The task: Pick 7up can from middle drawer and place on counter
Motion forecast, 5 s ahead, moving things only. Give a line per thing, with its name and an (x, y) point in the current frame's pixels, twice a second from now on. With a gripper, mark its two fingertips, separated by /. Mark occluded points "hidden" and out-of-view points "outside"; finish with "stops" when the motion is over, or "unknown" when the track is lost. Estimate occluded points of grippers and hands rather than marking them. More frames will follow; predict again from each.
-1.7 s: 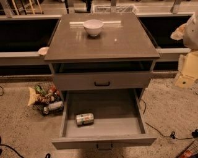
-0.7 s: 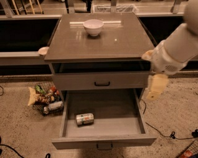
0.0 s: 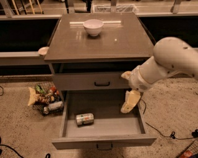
robot gripper with beige fingers: (123, 111)/(122, 76) (122, 112)/(120, 77) (117, 119)/(115, 85) (109, 129)/(108, 95) (102, 133)/(100, 102) (99, 134)/(98, 104) (97, 133)/(96, 104) (95, 131)/(94, 104) (92, 130)/(91, 104) (90, 131)/(89, 106) (88, 129)/(87, 110)

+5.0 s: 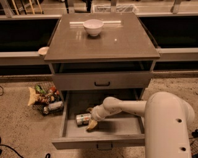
silver 7up can: (85, 119) (86, 118) (89, 117) (93, 116) (94, 114) (94, 108) (94, 102) (94, 94) (95, 77) (97, 68) (100, 60)
robot gripper with beige fingers: (88, 129)/(87, 110) (88, 125)/(89, 111) (91, 123)/(92, 111) (96, 123)/(95, 110) (97, 121)/(96, 107) (98, 116)/(96, 101) (99, 110)/(96, 95) (99, 102)/(97, 86) (100, 85)/(97, 69) (101, 77)/(100, 60) (103, 69)/(103, 51)

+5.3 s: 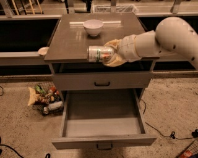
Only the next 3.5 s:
silver 7up can: (101, 54) (101, 52) (101, 47) (104, 40) (108, 35) (110, 33) (111, 34) (111, 38)
robot gripper with beige fingers: (104, 64)/(105, 46) (103, 62)/(104, 44) (104, 57)/(105, 39) (107, 49)/(108, 33) (110, 44)/(112, 29) (111, 41)/(115, 27) (112, 42)/(117, 29) (113, 46)/(117, 28)

